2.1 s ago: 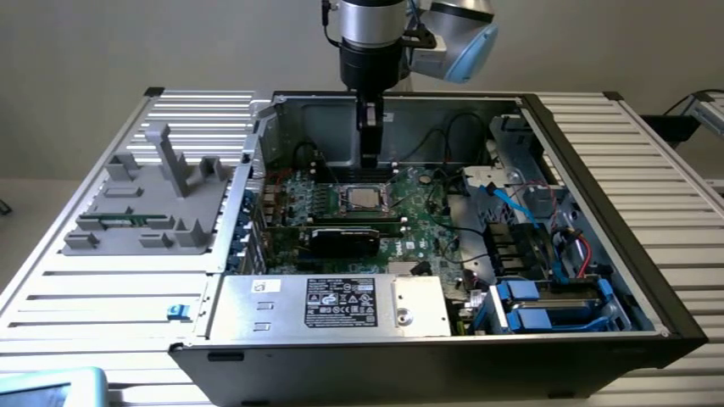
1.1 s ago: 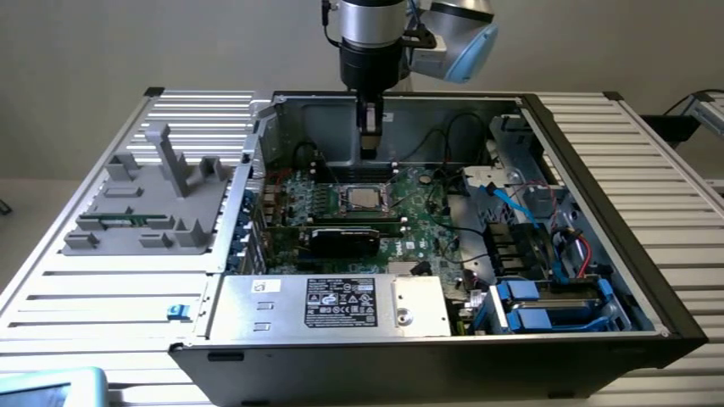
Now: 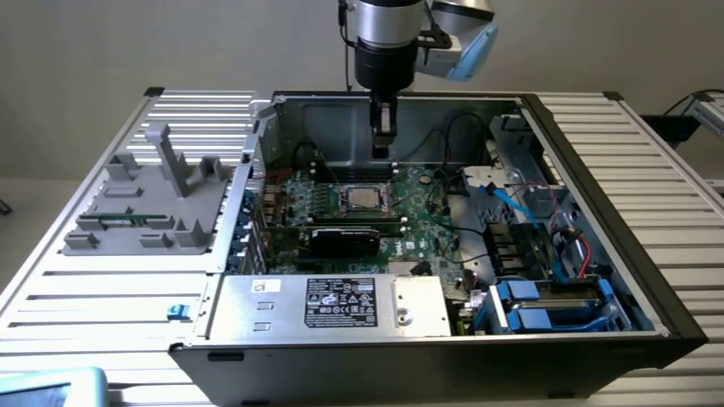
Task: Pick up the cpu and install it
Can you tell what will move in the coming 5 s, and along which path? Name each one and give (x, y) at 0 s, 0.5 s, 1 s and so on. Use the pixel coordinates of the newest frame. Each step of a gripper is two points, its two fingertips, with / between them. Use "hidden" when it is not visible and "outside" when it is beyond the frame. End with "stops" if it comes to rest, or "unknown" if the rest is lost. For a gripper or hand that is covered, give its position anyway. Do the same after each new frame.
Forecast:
gripper: (380, 156)/(380, 156) (392, 156)/(392, 156) (404, 157)/(404, 156) (413, 159)/(413, 159) (418, 162)/(418, 162) (424, 166)/(424, 166) (428, 171)/(428, 170) (429, 175)/(429, 174) (428, 179)/(428, 179) stops

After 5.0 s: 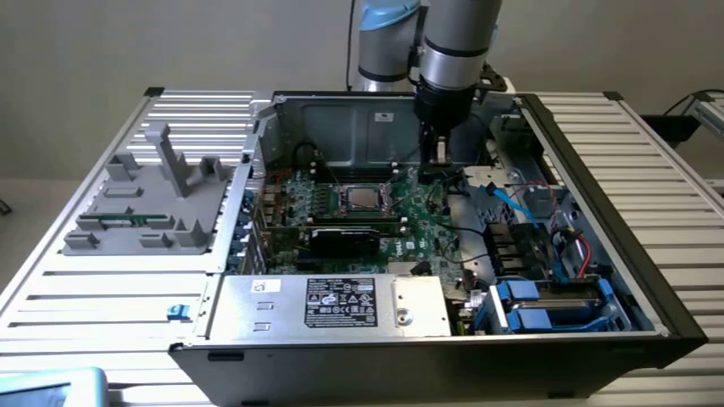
metal CPU socket retention bracket: (404, 189) (399, 186) (392, 185) (384, 183) (376, 188) (368, 193) (365, 196) stops
gripper: (424, 180)/(424, 180) (421, 174)/(421, 173) (410, 174)/(410, 173) (396, 174)/(396, 173) (382, 174)/(382, 173) (368, 174)/(367, 174) (355, 177)/(355, 176) (350, 181)/(350, 180) (348, 185)/(348, 184) (346, 189)/(346, 188) (345, 193)/(345, 192)

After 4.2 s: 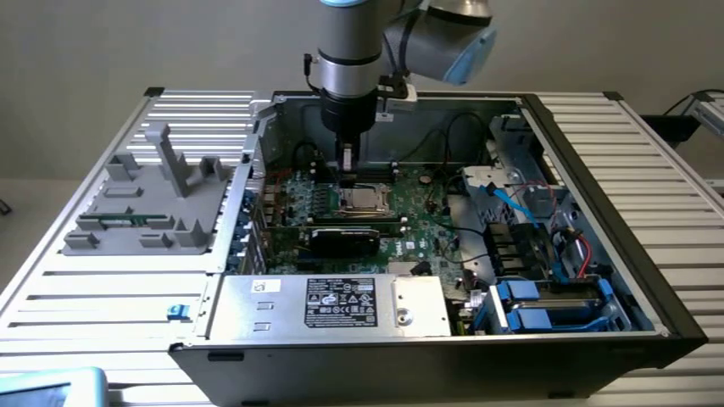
gripper: (347, 186)/(347, 186) (346, 190)/(346, 190) (344, 194)/(344, 193) (343, 197)/(343, 196) (342, 198)/(342, 197) (341, 198)/(341, 198) (339, 198)/(339, 198) (335, 195)/(335, 194) (329, 188)/(329, 187) (325, 178)/(325, 177) (323, 167)/(323, 166)

